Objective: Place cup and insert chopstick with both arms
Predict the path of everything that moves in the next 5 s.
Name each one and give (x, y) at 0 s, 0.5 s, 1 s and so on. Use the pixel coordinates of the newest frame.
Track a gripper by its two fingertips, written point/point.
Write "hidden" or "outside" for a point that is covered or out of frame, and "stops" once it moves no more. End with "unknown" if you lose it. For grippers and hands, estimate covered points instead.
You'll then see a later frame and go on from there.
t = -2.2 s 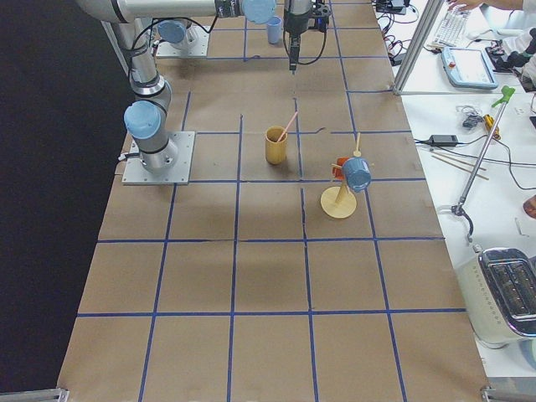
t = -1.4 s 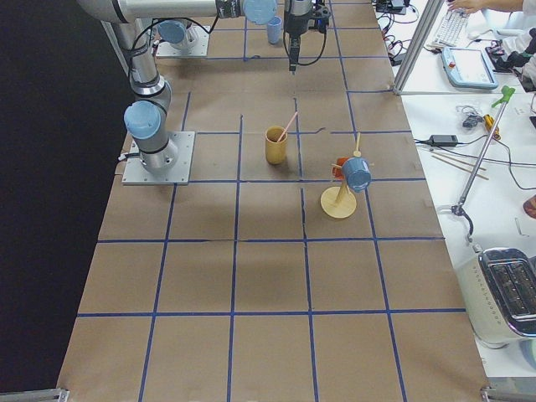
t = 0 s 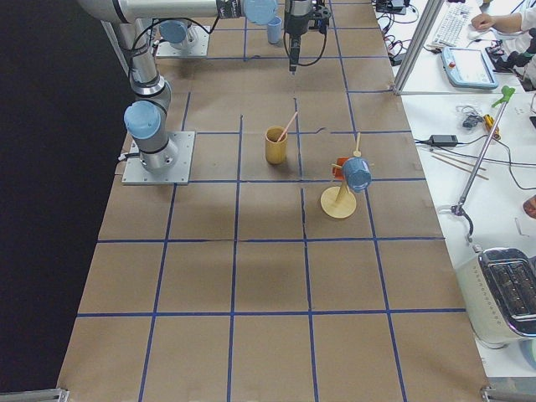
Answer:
left gripper: (293, 74)/(293, 70) (294, 85)/(294, 81) (296, 96)/(296, 92) (297, 107)/(297, 103) (298, 117)/(298, 112) (297, 122)/(297, 116) (295, 125)/(295, 120) (294, 127)/(294, 122) (294, 126)/(294, 122) (295, 125)/(295, 122) (298, 119)/(298, 116)

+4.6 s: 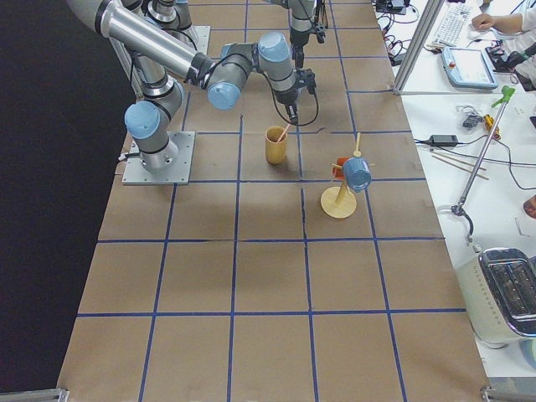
pink chopstick: (284, 132) (286, 130) (287, 127) (284, 99) (284, 72) (296, 54) (303, 50) (303, 56) (303, 63) (304, 67) (305, 70)
left gripper: (295, 125)/(295, 122) (299, 117)/(299, 115) (304, 108)/(304, 107) (303, 81)/(303, 79) (304, 55)/(304, 53) (315, 37)/(315, 36) (321, 33)/(321, 32) (320, 41)/(320, 40) (320, 49)/(320, 48) (321, 54)/(321, 51) (321, 57)/(321, 54)

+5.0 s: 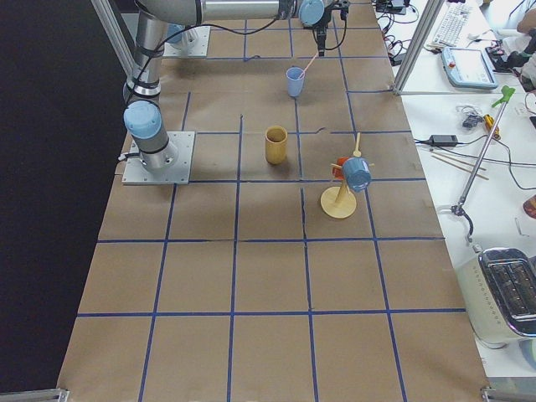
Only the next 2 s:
left gripper: (322, 57)/(322, 54) (315, 62)/(315, 58) (308, 66)/(308, 62) (301, 68)/(301, 63) (294, 69)/(294, 65)

